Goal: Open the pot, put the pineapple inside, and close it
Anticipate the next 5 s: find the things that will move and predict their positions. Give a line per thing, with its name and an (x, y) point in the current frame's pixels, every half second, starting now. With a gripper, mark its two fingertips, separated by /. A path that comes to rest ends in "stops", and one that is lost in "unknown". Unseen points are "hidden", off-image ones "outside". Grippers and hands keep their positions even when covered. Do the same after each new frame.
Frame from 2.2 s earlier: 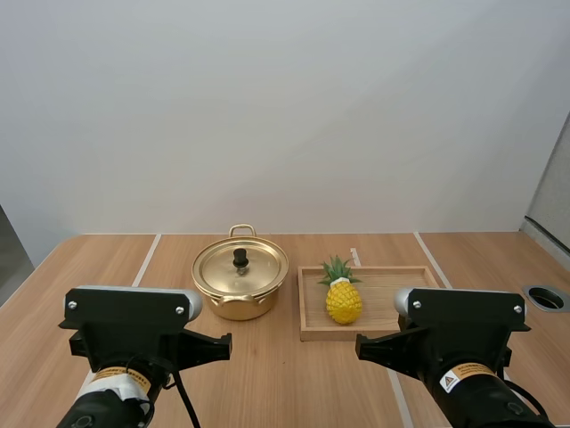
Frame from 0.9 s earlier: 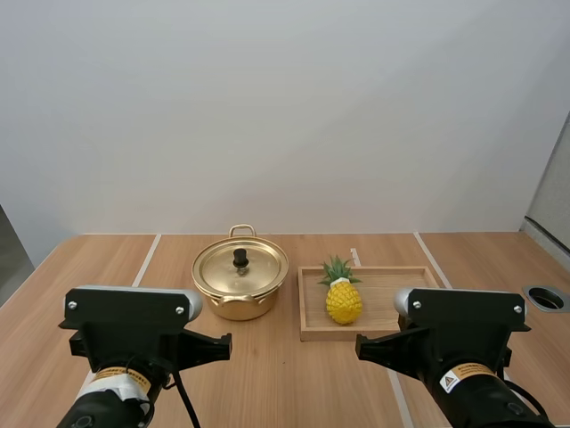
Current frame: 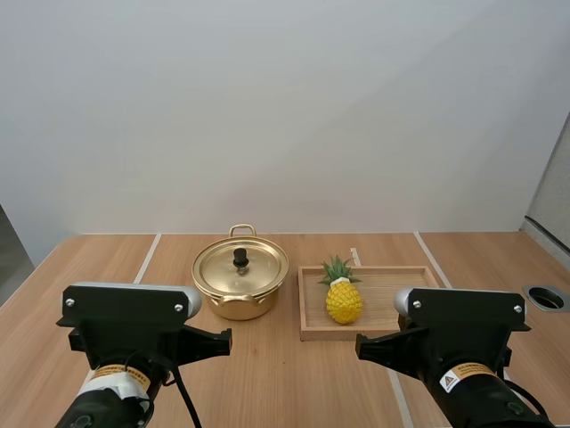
robot's left gripper: (179, 297)/(179, 297) (178, 302)/(179, 302) (147, 301)/(201, 304) (146, 301)/(202, 304) (111, 148)/(195, 162) (58, 71)/(167, 95) (88, 72)/(168, 88) (157, 75)/(220, 96) (219, 149)/(258, 167) (229, 203)/(261, 217) (224, 234)/(251, 249)
robot's right gripper: (406, 316)/(406, 316) (409, 301)/(409, 301) (407, 310)/(407, 310) (380, 312)/(432, 315) (413, 202)/(481, 200) (449, 145)/(553, 133) (426, 141)/(500, 117) (406, 93)/(478, 76) (390, 129)/(454, 114) (410, 138)/(475, 119) (413, 145)/(478, 125)

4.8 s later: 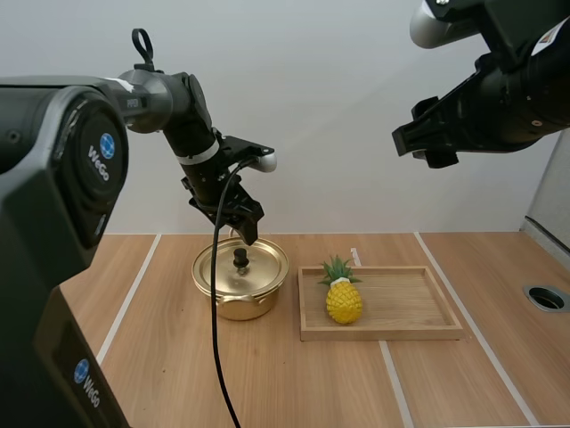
robot's left gripper: (223, 224)/(252, 238) (225, 244)/(251, 259) (234, 245)/(258, 259) (234, 245)/(258, 259) (235, 252)/(259, 264) (241, 250)/(251, 255) (237, 131)/(248, 137) outside outside outside outside
robot's right gripper: (412, 144)/(477, 124) (413, 145)/(478, 125) (413, 145)/(478, 125) (413, 145)/(478, 125) (413, 147)/(477, 127) (413, 148)/(477, 126) (412, 148)/(477, 126) (389, 148)/(448, 133) (363, 207)/(411, 199) (342, 258)/(381, 252) (329, 278)/(366, 276)

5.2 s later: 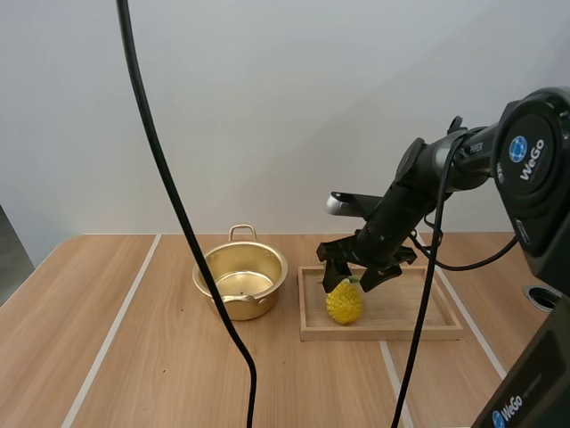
toy pineapple: (342, 293) (343, 266) (345, 238) (357, 167) hidden (295, 77) (265, 154) (246, 229) (248, 260) (250, 272) (250, 266)
robot's right gripper: (326, 284)/(362, 283) (325, 294)/(360, 294) (325, 292)/(355, 289) (332, 183)/(365, 176) outside (352, 6)/(402, 4) (234, 178)/(261, 169) (238, 243)/(260, 234) (231, 277)/(251, 265) (240, 287)/(259, 272) (239, 289)/(260, 274)

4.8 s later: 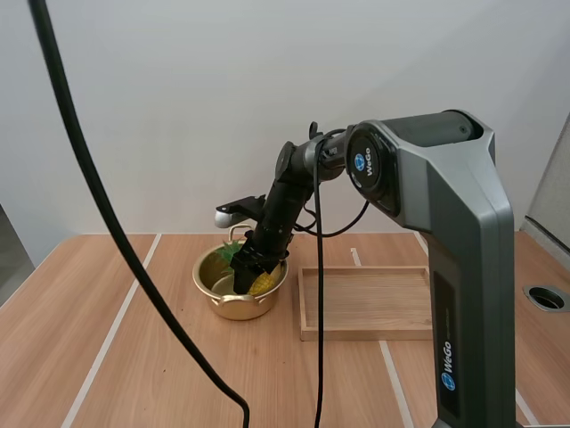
gold pot lid with black knob: hidden hidden hidden hidden hidden (208, 121) (231, 197) (236, 226) (240, 255) (240, 263) (239, 265)
robot's left gripper: outside outside outside outside outside (196, 112)/(212, 120) (230, 207)/(241, 213) (237, 235)/(247, 241) (233, 248)/(242, 254) (244, 252)/(253, 259) (235, 251)/(244, 259)
robot's right gripper: (240, 289)/(260, 275) (238, 260)/(259, 244) (240, 248)/(262, 228) (307, 181)/(312, 178) (349, 117)/(349, 117) (372, 52)/(372, 52) (396, 77)/(396, 77) (410, 69)/(410, 69) (411, 74)/(411, 74) (411, 88)/(411, 88) (411, 89)/(411, 89)

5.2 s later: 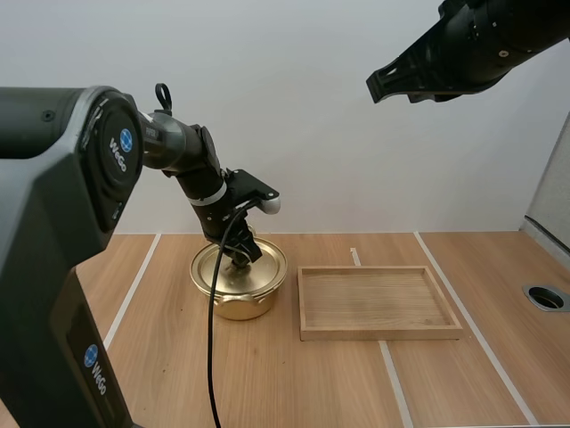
robot's left gripper: (235, 253)/(244, 261) (227, 251)/(249, 268) (225, 208)/(253, 228) (209, 59)/(261, 84) outside/(233, 6) (108, 122)/(192, 139) (144, 234)/(205, 241) (157, 265)/(214, 269) (164, 283)/(218, 287) (158, 304)/(212, 302) (177, 303)/(181, 303)
robot's right gripper: (411, 89)/(411, 89) (413, 89)/(413, 89) (416, 89)/(416, 89) (403, 74)/(403, 74) (404, 37)/(404, 37) (412, 183)/(412, 183) (409, 266)/(409, 266) (407, 278)/(407, 278) (388, 310)/(388, 310) (386, 316)/(386, 316) (386, 316)/(386, 316)

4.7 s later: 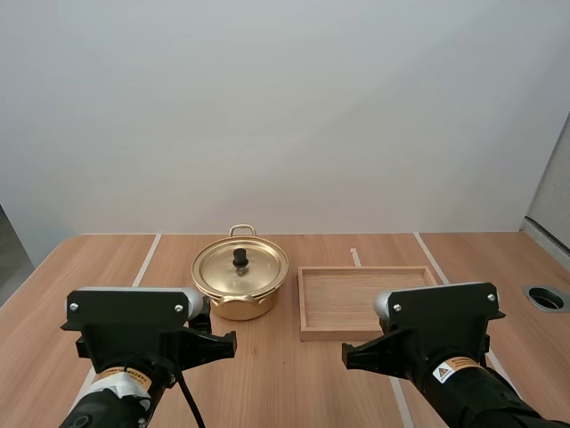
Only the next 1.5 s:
robot's left gripper: (161, 304)/(208, 302) (176, 303)/(176, 303) stops

